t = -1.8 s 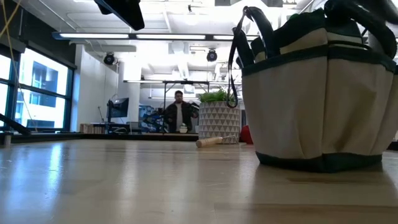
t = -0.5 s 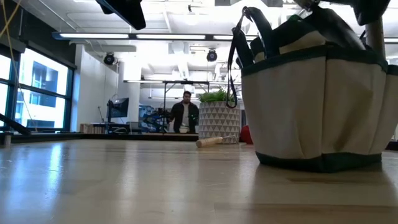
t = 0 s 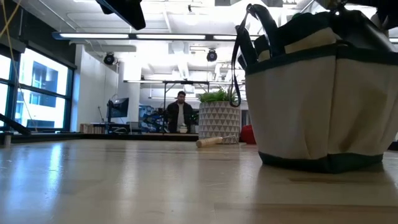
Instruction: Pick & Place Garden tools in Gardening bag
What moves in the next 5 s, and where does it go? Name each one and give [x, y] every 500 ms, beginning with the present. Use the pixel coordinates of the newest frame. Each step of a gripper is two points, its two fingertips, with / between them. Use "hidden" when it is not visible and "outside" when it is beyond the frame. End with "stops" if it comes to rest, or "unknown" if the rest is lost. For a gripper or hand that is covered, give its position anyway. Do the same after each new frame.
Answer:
wooden-handled trowel: [336, 7] [341, 7] [350, 8] [353, 10] [364, 18] [369, 20] [375, 38] [372, 45] [367, 48] stops
robot's left gripper: [142, 28]/[135, 1] [142, 28]/[134, 1] [141, 28]/[134, 1] [141, 28]/[134, 1] [141, 28]/[134, 1] [141, 27]/[133, 0] [140, 28]/[133, 1] [140, 28]/[132, 1] [140, 28]/[133, 1] [140, 28]/[133, 2] [127, 41]/[118, 20]
robot's right gripper: [300, 1]/[302, 8] outside/[306, 4] outside outside/[332, 0] outside outside outside outside outside outside outside

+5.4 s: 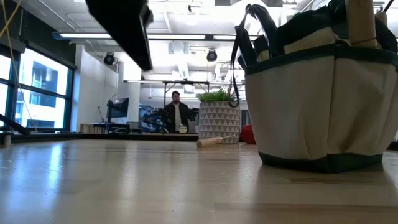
beige and green gardening bag: [326, 93] [326, 93] [326, 93] [325, 93] [322, 93] [324, 93] [348, 92] [344, 92] [330, 93] [322, 93] [325, 93]
wooden-handled trowel: [364, 49] [364, 49] [364, 49] [359, 46] [351, 42] [344, 39] hidden hidden hidden [366, 36] hidden
robot's left gripper: [148, 72]/[147, 71] [188, 80]/[188, 80] [217, 137]/[217, 137] [240, 139]/[240, 139] [259, 138]/[259, 138] [267, 142]/[267, 142] [270, 140]/[270, 140] [231, 130]/[231, 130] [220, 112]/[220, 112] [235, 121]/[235, 121] [242, 121]/[242, 121]
robot's right gripper: outside outside outside outside [369, 138]/[369, 138] [372, 139]/[372, 139] outside outside outside outside outside

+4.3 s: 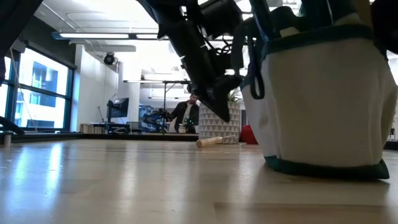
beige and green gardening bag: [320, 93] [323, 93] [326, 93] [328, 93] [328, 93] [333, 94] [344, 96] [346, 98] [341, 98] stops
robot's left gripper: [228, 120]/[228, 120] [239, 121]/[239, 121] [241, 121]/[241, 121] [240, 122]/[240, 122] [246, 118]/[246, 118] [247, 119]/[247, 119] [254, 115]/[254, 115] [289, 83]/[289, 83] [238, 120]/[238, 120] [222, 46]/[222, 46] [195, 49]/[195, 49]
robot's right gripper: outside outside outside outside [366, 46]/[366, 46] [377, 89]/[377, 89] [389, 108]/[389, 108] outside outside outside outside

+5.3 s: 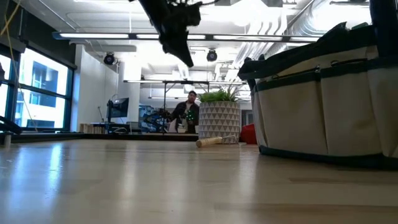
robot's left gripper: [193, 64]/[193, 64] [202, 76]/[202, 75] [199, 83]/[203, 81] [203, 97]/[209, 93] [207, 122]/[215, 120] [201, 126]/[209, 125] [201, 128]/[209, 126] [201, 140]/[209, 139] [197, 148]/[202, 149] [192, 151]/[194, 152] [187, 151]/[189, 152]
robot's right gripper: outside [288, 28]/[294, 31] [294, 55]/[301, 56] [295, 55]/[303, 58] [297, 49]/[303, 52] [297, 46]/[304, 51] [291, 44]/[299, 49] [291, 44]/[299, 49] [292, 42]/[300, 48] [303, 30]/[309, 40] outside

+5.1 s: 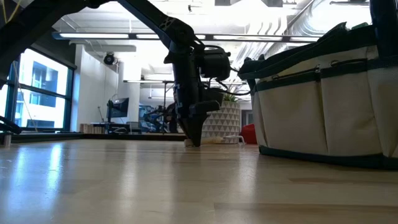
beige and green gardening bag: [341, 98] [341, 98] [339, 98] [335, 101] [342, 103] [336, 104] [329, 104] [293, 105] [253, 106] [248, 106] [248, 106]
wooden-handled hand rake: [214, 141] [197, 116] [193, 68] [191, 64] [190, 63] [185, 63] [182, 62] [176, 65] [166, 66] [159, 63] hidden
robot's left gripper: [186, 151]/[188, 152] [175, 121]/[177, 122] [172, 76]/[173, 76] [169, 71]/[170, 71] [168, 71]/[169, 71] [162, 70]/[163, 70] [161, 69]/[162, 69] [154, 70]/[155, 70] [143, 71]/[143, 71] [130, 62]/[131, 63] outside
robot's right gripper: outside outside outside outside outside outside outside [366, 148]/[358, 130] [308, 153]/[304, 138] [359, 130]/[347, 115] outside

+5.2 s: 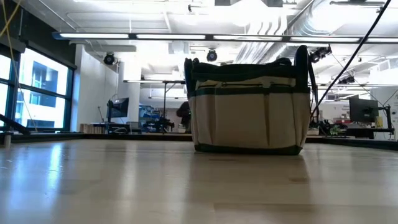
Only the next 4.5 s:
wooden-handled hand rake: hidden hidden [209, 24] [210, 43] [209, 53] [206, 55] [211, 53] [217, 51] [209, 60] [198, 68]
robot's left gripper: outside [150, 3]/outside [176, 16]/[184, 8] [174, 41]/[180, 37] [183, 51]/[191, 47] [180, 52]/[188, 48] [191, 65]/[199, 62] [191, 39]/[198, 35] [185, 55]/[193, 52] [179, 62]/[187, 59]

